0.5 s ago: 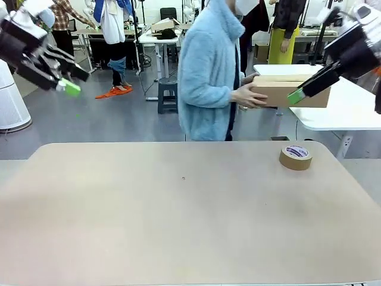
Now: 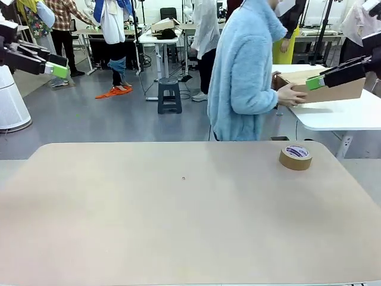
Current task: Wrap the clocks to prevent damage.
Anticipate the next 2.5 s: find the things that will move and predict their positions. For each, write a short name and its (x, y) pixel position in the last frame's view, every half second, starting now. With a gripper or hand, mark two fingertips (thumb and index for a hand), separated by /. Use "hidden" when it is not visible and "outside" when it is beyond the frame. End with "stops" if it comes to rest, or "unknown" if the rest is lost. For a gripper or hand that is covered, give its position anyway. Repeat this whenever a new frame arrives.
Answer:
brown cardboard box: (320, 86) (331, 89) (331, 91) (331, 93) stops
dark blue plastic stool: (170, 96) (170, 96) (179, 85) (189, 74) (198, 64) (199, 60)
hand on the left: (280, 73)/(286, 78) (297, 72)/(301, 78) (296, 76)/(301, 81) (295, 79)/(301, 84) (294, 82)/(301, 87) (293, 82)/(300, 87)
hand on the right: (295, 84)/(307, 94) (314, 84)/(321, 94) (313, 87)/(321, 97) (312, 90)/(321, 100) stops
robot's left gripper: (67, 75)/(68, 66) (56, 84)/(56, 76) (56, 91)/(62, 80) stops
robot's right gripper: (320, 77)/(308, 85) (317, 89)/(310, 100) (318, 94)/(313, 104) stops

